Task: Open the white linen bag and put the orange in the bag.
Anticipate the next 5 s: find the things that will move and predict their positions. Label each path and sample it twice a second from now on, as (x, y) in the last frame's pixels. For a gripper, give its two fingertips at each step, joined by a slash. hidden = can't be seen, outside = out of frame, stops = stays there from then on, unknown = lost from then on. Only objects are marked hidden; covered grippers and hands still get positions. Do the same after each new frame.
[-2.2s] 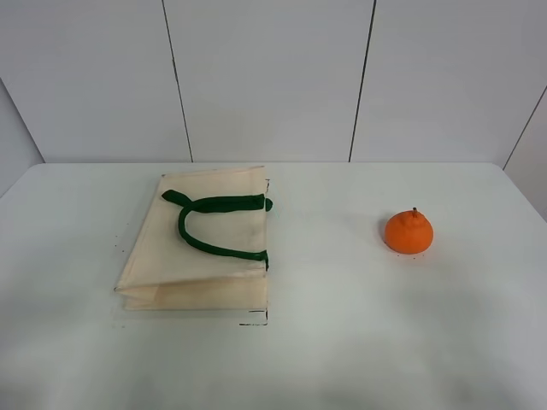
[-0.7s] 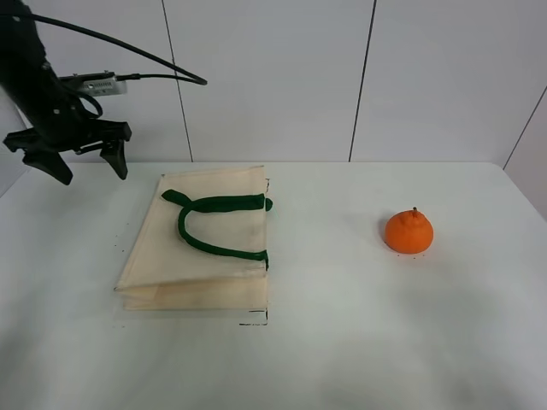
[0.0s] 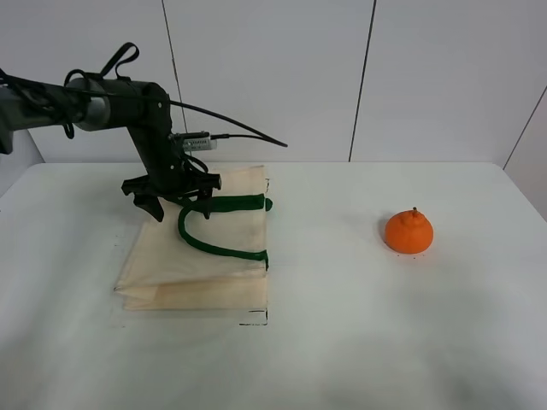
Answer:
white linen bag with green handles: (203, 242) (203, 242) (203, 241) (201, 233) (203, 215) (207, 209) stops
orange: (409, 232) (409, 232) (409, 232) (409, 232) (409, 232) (409, 232) (409, 232) (408, 232) (409, 232) (384, 181) (326, 115)
left gripper: (160, 221)/(207, 219) (173, 241)/(199, 239) (182, 214)/(187, 213) (173, 129)/(179, 129) (159, 59)/(167, 59) (156, 48)/(164, 48) stops
right gripper: outside outside outside outside outside outside (406, 204)/(460, 201) (389, 224)/(436, 221) (395, 232)/(424, 228) (377, 179)/(386, 174) (319, 112)/(328, 108)

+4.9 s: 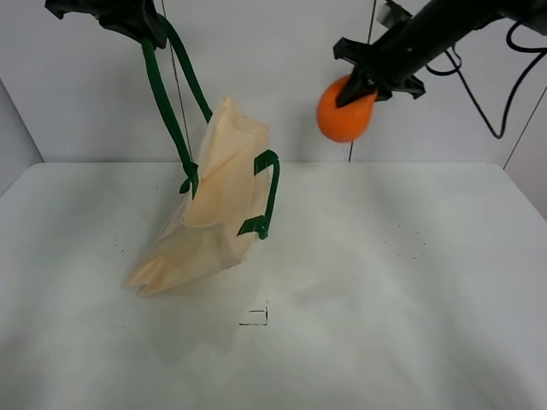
white linen bag with green handles: (207, 208) (207, 209) (208, 210) (214, 213) stops
orange: (345, 109) (240, 145) (225, 185) (203, 220) stops
right gripper: (338, 107)/(347, 102) (234, 142)/(243, 138) (221, 179)/(231, 176) (235, 184)/(278, 186) (317, 163)/(365, 158) (383, 159)/(433, 156) (407, 169)/(460, 168) outside outside outside outside

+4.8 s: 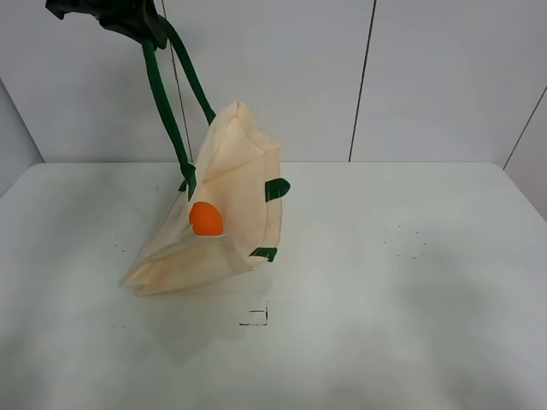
white linen bag with green handles: (216, 213) (218, 216) (222, 228) (221, 232) stops
left gripper: (157, 48)/(165, 48) (158, 57)/(166, 57) (177, 115)/(185, 116) (193, 170)/(223, 170) (164, 180)/(207, 180) (96, 180)/(141, 176) (64, 189)/(113, 183) (4, 225)/(68, 216) outside outside outside

